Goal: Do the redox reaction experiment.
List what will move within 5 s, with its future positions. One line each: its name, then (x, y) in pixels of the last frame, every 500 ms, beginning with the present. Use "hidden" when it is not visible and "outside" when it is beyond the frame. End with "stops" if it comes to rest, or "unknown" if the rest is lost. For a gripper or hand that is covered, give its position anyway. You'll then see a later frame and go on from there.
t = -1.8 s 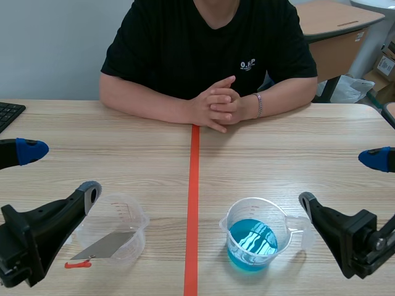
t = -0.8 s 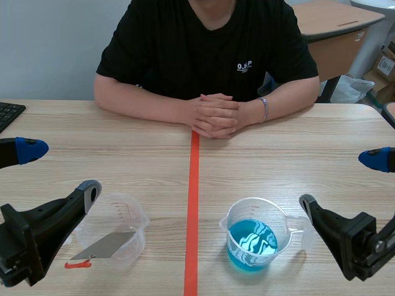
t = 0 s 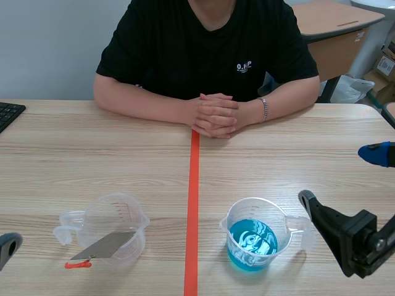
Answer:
metal plate with red tab: (102, 247) (102, 247) (102, 247) (102, 247) (102, 247) hidden hidden hidden hidden (109, 167) (170, 157)
robot's right gripper: (340, 174) (299, 180) (221, 195) (150, 244) (90, 261) (71, 262) (72, 260) (75, 250) (74, 181) (60, 115) (159, 109)

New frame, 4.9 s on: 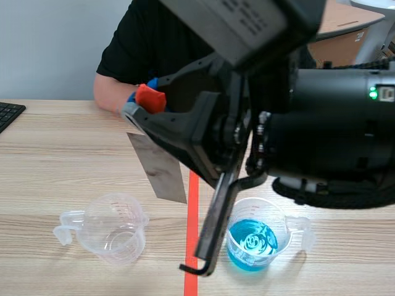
metal plate with red tab: (158, 157) (220, 159) (257, 170) (287, 178) (288, 171) stops
robot's left gripper: outside outside outside outside outside outside outside outside (27, 238) (64, 156) (50, 155)
robot's right gripper: (141, 110) (219, 109) (275, 122) (297, 137) (303, 124) stops

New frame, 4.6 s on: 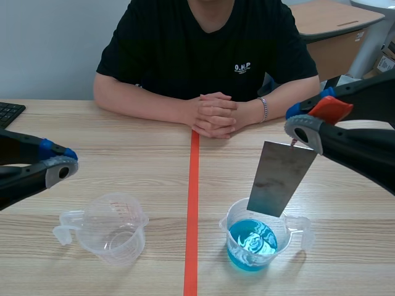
robot's left gripper: (64, 158) (51, 155) (122, 180) (178, 179) (211, 193) (230, 200) (229, 199) (228, 200) (225, 200) (188, 217) (104, 228)

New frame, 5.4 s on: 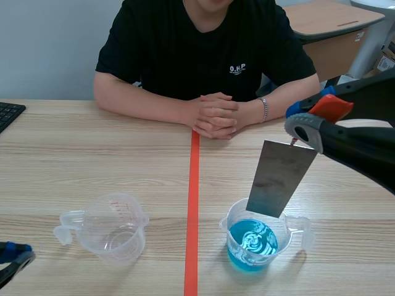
metal plate with red tab: (287, 169) (287, 174) (280, 185) (269, 194) (263, 205) (257, 215) (256, 217) (257, 219) (263, 211) (277, 187) (283, 177)
robot's left gripper: (24, 253) outside outside outside outside outside outside stops
robot's right gripper: (304, 121) (314, 125) (295, 143) (273, 171) (263, 185) (263, 187) (263, 187) (263, 187) (277, 176) (290, 150) (304, 132)

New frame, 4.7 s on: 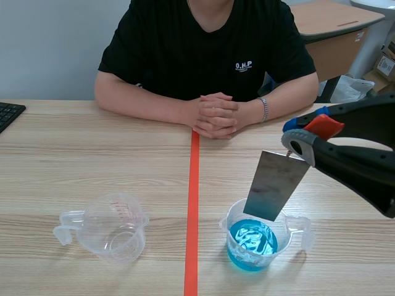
robot's left gripper: outside outside outside (20, 226) (123, 211) (200, 193) (214, 197) (217, 202) (217, 202) (216, 202) (156, 220)
robot's right gripper: (299, 136) (304, 132) stops

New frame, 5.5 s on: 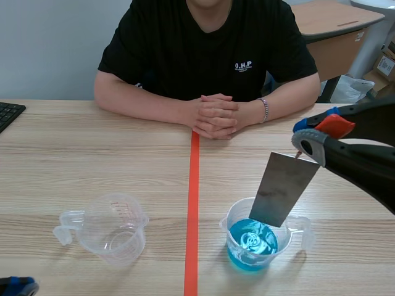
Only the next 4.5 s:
metal plate with red tab: (290, 181) (281, 194) (268, 209) (262, 216) (262, 216) (262, 216) (270, 208) (282, 181) (284, 174) (282, 173)
robot's left gripper: (26, 287) outside outside outside outside outside outside outside outside outside
robot's right gripper: (309, 136) (300, 156) (275, 186) (274, 182) (274, 182) (274, 182) (279, 178) (298, 141) (303, 121) (302, 126)

